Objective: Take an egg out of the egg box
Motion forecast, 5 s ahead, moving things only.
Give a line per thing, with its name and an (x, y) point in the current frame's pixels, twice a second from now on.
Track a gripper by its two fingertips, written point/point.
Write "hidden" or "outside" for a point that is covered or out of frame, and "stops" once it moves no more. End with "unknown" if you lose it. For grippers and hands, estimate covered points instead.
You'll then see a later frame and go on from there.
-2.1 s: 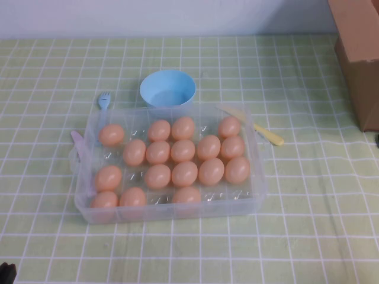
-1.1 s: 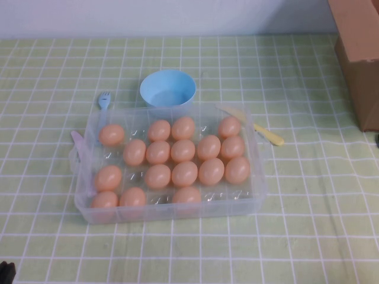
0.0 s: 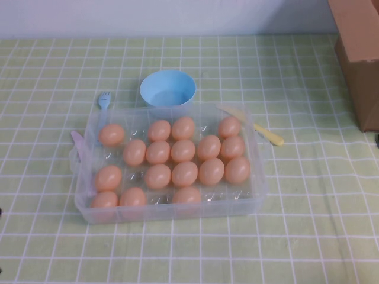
brown egg: (108, 179) (108, 179) (108, 179) (108, 179) (108, 179) (108, 179) (108, 179) (108, 178) (117, 153) (149, 68) (159, 72)
robot's left gripper: outside (52, 189)/(52, 189) (111, 162)/(111, 162) (110, 164)/(111, 165) (109, 165)/(123, 179) (106, 164)/(119, 178) (106, 168)/(119, 182) (104, 171)/(117, 185) (108, 156)/(121, 168) (151, 40)/(167, 50) (156, 66)/(170, 74)

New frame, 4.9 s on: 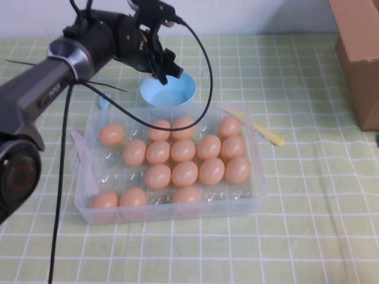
brown egg: (158, 70) (160, 83) (162, 91) (165, 93) (172, 100) (177, 101) stops
robot's left gripper: (154, 60)/(169, 67) (158, 78)/(171, 85) (157, 81)/(171, 89) (154, 70)/(170, 80) (151, 69)/(171, 81) (129, 67)/(129, 67) (50, 113)/(50, 113) (34, 156)/(34, 156) outside outside outside

